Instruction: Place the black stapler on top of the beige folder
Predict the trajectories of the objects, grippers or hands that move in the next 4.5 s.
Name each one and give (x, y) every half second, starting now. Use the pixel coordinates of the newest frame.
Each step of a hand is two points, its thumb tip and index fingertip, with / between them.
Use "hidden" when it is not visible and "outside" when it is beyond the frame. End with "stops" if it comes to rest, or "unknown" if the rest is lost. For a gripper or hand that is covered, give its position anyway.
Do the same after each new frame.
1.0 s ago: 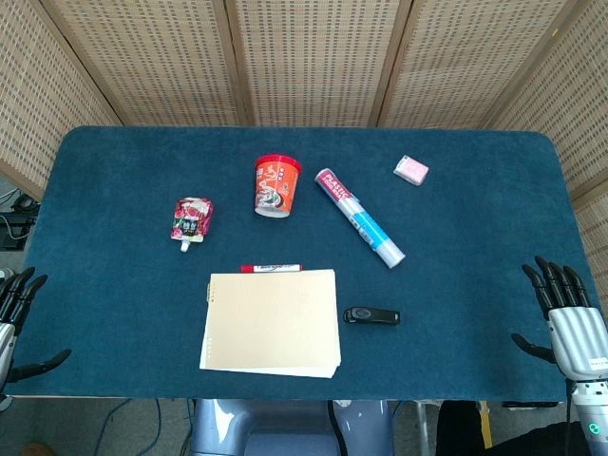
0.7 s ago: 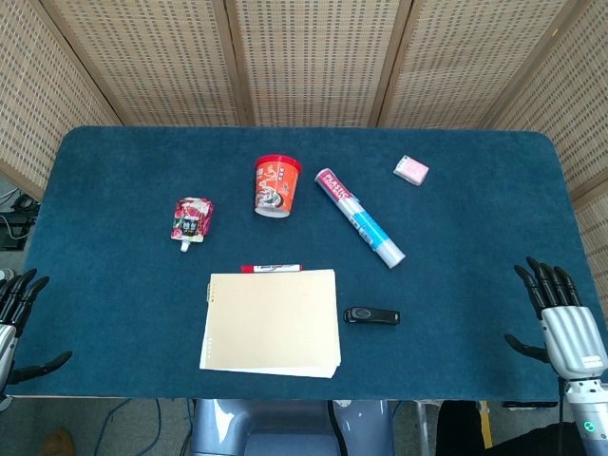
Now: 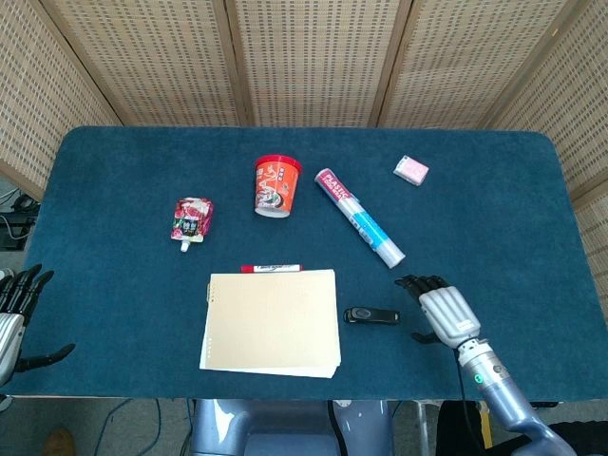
black stapler: (371, 315) (371, 315) (372, 316) (362, 310) (323, 303) (275, 318) (273, 324) stops
left robot hand: (74, 345)/(53, 272) (76, 343)/(56, 271) (77, 342)/(58, 271) (79, 342)/(61, 270) (80, 340)/(63, 268) (82, 336)/(65, 267) (84, 337)/(67, 267) (83, 338)/(65, 266) (81, 338)/(59, 266) (80, 339)/(57, 266)
right robot hand: (412, 334)/(395, 281) (376, 333)/(364, 302) (373, 327)/(363, 300) (365, 320)/(354, 291) (328, 314)/(313, 285) (280, 329)/(258, 302) (293, 337)/(248, 294) (377, 287)/(340, 236) (491, 311)/(492, 243) (505, 320)/(515, 252)

